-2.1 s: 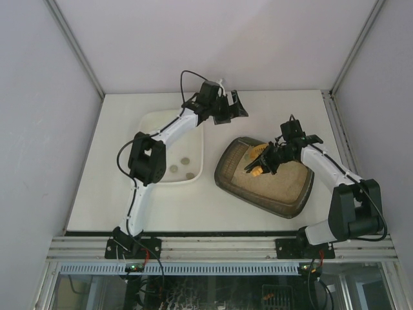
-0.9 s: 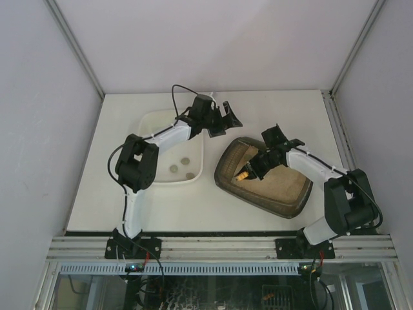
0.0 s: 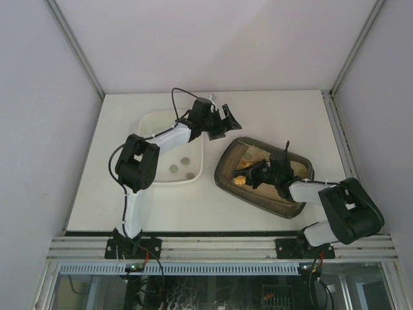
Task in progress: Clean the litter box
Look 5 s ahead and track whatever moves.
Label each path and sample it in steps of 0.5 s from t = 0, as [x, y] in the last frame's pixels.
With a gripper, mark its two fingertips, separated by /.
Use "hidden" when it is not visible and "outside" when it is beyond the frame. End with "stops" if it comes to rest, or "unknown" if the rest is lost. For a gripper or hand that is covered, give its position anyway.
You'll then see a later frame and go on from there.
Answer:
yellow slotted litter scoop: [248, 163] [247, 158] [254, 164] [266, 172] [268, 169] [269, 170] [269, 174] [267, 174] [268, 174] [262, 172] [254, 156]
grey-green litter clump: [248, 156] [249, 153] [253, 156] [266, 163] [265, 161] [265, 161] [262, 171] [260, 170] [262, 170] [257, 165] [246, 151]
robot's left gripper: [226, 135]/[241, 127] [224, 137]/[239, 129] [224, 137]/[238, 130] [222, 140]/[237, 132] [221, 137]/[236, 132] [214, 140]/[231, 138] [199, 141]/[216, 142] [188, 140]/[205, 144] [179, 149]/[195, 151] [176, 150]/[193, 153] [157, 135]/[175, 136]
robot's right gripper: [233, 172]/[233, 174] [228, 164]/[228, 165] [237, 171]/[237, 172] [248, 180]/[248, 182] [248, 183]/[248, 184] [249, 189]/[249, 189] [249, 197]/[250, 196] [250, 194]/[250, 194] [251, 193]/[251, 194] [256, 190]/[256, 190] [245, 183]/[245, 184]

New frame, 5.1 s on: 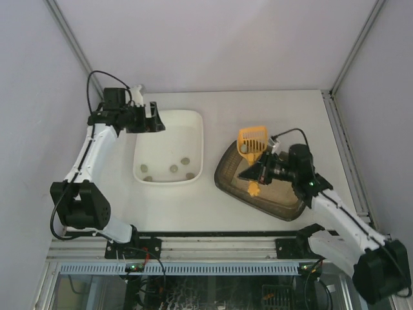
yellow slotted litter scoop: [252, 153] [185, 130] [182, 140] [222, 134] [273, 130] [320, 127] [331, 133] [330, 136] [328, 140] [313, 152] [287, 164]
grey-green litter clump: [244, 149] hidden [163, 169] hidden hidden hidden hidden hidden hidden hidden hidden
robot's left gripper: [146, 129]/[164, 128] [110, 129]/[133, 125] [98, 139]/[121, 133] [137, 133]/[160, 139] [223, 161]/[233, 183] [249, 180]/[242, 201] [241, 190]/[230, 205] [234, 190]/[229, 196] [227, 178]/[222, 182] [224, 167]/[218, 168] [225, 165]/[219, 167]
robot's right gripper: [238, 176]/[238, 177] [185, 156]/[186, 155] [198, 160]/[199, 158] [249, 120]/[251, 120] [285, 145]/[287, 146] [294, 146]/[296, 146] [303, 150]/[304, 151] [302, 152]/[304, 153] [301, 156]/[302, 157] [290, 168]/[292, 169] [269, 182]/[270, 183]

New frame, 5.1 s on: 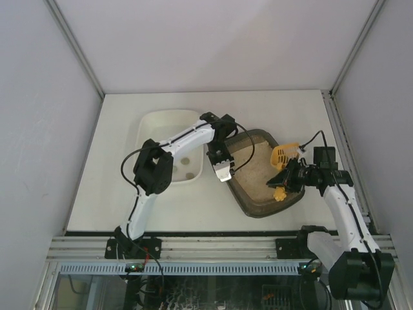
yellow slotted litter scoop: [283, 166] [268, 161] [257, 165] [246, 166] [240, 166] [240, 167] [249, 167] [257, 168] [262, 166] [263, 167] [247, 158]
grey-green litter clump: hidden hidden hidden [230, 160] [229, 160] [229, 162] [239, 160] [250, 159] [256, 162] [255, 162] [238, 155]
robot's left gripper: [226, 165]/[219, 168] [245, 151]/[227, 164] [228, 97]/[240, 116] [223, 110]/[240, 107] [219, 139]/[234, 131] [218, 132]/[233, 124] [217, 131]/[233, 124] [209, 125]/[227, 123] [179, 116]/[197, 121] [159, 134]/[178, 137] [145, 132]/[166, 134]
robot's right gripper: [268, 183]/[269, 184] [258, 181]/[260, 182] [247, 186]/[249, 187] [241, 184]/[243, 185] [234, 182]/[235, 183] [232, 185]/[233, 186] [239, 189]/[240, 190] [245, 191]/[246, 191] [247, 187]/[248, 187] [247, 189]/[247, 189] [240, 182]/[240, 182]

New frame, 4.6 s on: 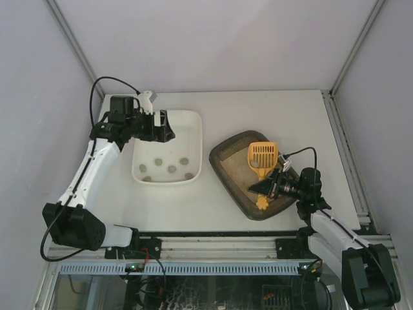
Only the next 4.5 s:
yellow slotted litter scoop: [263, 168] [240, 155] [197, 137] [178, 140] [210, 129] [234, 129] [243, 150] [249, 165] [251, 172] [252, 171]
grey-green litter clump: [254, 163] [231, 152] hidden hidden [172, 145] stops
robot's left gripper: [155, 133]/[174, 135] [138, 128]/[158, 128] [113, 142]/[133, 138] [106, 148]/[128, 145] [106, 149]/[128, 146] [108, 149]/[128, 144] stops
robot's right gripper: [247, 189]/[247, 189] [236, 179]/[237, 179] [184, 152]/[186, 152] [193, 169]/[194, 168] [199, 151]/[200, 150] [257, 171]/[259, 171] [248, 185]/[249, 184] [246, 188]/[248, 188] [254, 200]/[262, 199] [252, 187]/[276, 182]

